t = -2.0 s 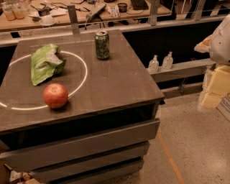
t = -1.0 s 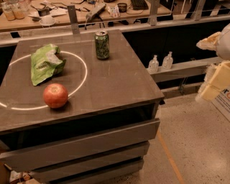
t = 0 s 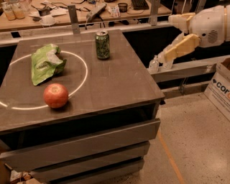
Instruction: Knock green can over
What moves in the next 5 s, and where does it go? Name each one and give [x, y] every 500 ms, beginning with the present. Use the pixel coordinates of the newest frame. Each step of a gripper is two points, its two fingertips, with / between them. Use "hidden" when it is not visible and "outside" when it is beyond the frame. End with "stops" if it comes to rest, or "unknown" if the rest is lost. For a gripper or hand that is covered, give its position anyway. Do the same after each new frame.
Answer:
green soda can: [102, 45] [102, 45] [102, 45] [102, 45] [102, 45] [102, 45] [102, 45] [100, 46] [98, 43] [93, 29] [92, 22]
robot gripper: [159, 59]/[169, 19] [155, 59]/[164, 21] [144, 63]/[153, 27] [129, 66]/[140, 34] [116, 65]/[131, 36] [104, 62]/[123, 36] [97, 58]/[116, 36] [95, 53]/[106, 39] [95, 47]/[100, 37] [92, 37]/[94, 21] [93, 32]/[92, 10]

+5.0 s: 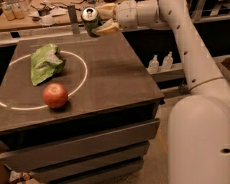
green soda can: [92, 22] [92, 32] [93, 42] [92, 51] [88, 56] [90, 61] [88, 63] [89, 66] [90, 68] [91, 70] [92, 70]
robot gripper: [93, 32]/[92, 10] [95, 41]/[90, 22] [98, 50]/[88, 34] [99, 58]/[85, 44] [97, 61]/[80, 49] [99, 66]/[82, 55] [97, 68]/[80, 57] [104, 68]/[82, 46] [110, 68]/[84, 34] [117, 68]/[89, 24] [123, 67]/[100, 19]

